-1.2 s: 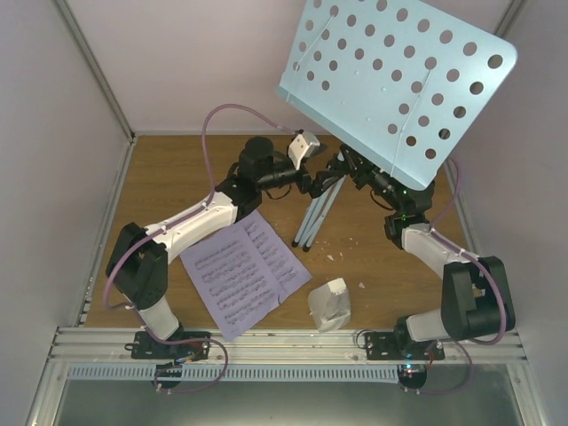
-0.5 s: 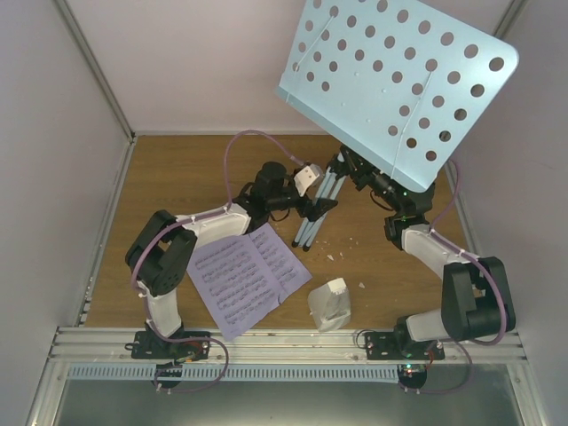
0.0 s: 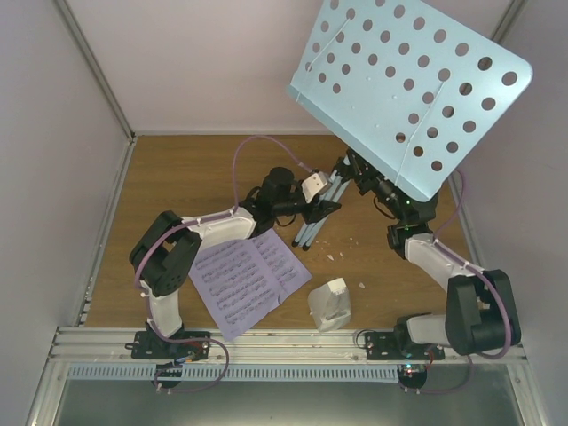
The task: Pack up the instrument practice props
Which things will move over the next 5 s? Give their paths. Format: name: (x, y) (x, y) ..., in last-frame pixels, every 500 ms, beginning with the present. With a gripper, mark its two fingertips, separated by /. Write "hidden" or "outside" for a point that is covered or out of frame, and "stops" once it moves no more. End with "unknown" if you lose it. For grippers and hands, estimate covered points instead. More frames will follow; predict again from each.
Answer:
light blue music stand: (401, 102) (430, 108) (444, 110) (433, 124) (405, 149) (393, 159) (386, 168) (373, 174) (363, 180) (361, 189) (365, 192)
purple sheet music page: (231, 279) (231, 279) (225, 283) (224, 285) (221, 289) (218, 295) (219, 295) (220, 301) (218, 304) stops
second purple sheet music page: (258, 264) (257, 263) (251, 266) (249, 268) (247, 273) (242, 280) (242, 280) (244, 286) stops
robot's left gripper: (331, 191)/(339, 205) (335, 195)/(341, 209) (330, 192)/(337, 207) (323, 194)/(330, 210) (310, 217)/(319, 230) (308, 225)/(317, 237) (306, 228)/(315, 239) (305, 232)/(315, 242) (303, 237)/(313, 245) (306, 227)/(316, 235) (326, 211)/(326, 211)
robot's right gripper: (348, 150)/(352, 148) (367, 154)/(370, 154) (371, 155)/(375, 156) (367, 160)/(370, 161) (353, 181)/(356, 183) (351, 189)/(354, 192) (352, 198)/(363, 206) (354, 203)/(367, 213) (363, 211)/(376, 223) (379, 212)/(397, 231) (400, 203)/(422, 224)

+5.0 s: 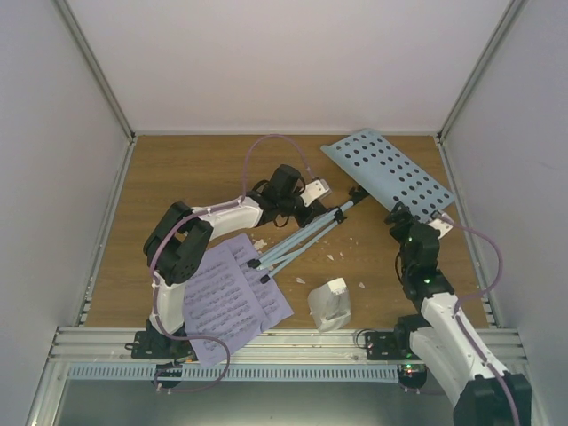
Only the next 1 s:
robot's left gripper: (326, 211)/(326, 211) (318, 195)/(328, 212) (223, 158)/(250, 169)
robot's right gripper: (400, 203)/(421, 224) (409, 186)/(438, 205) (409, 170)/(445, 182)

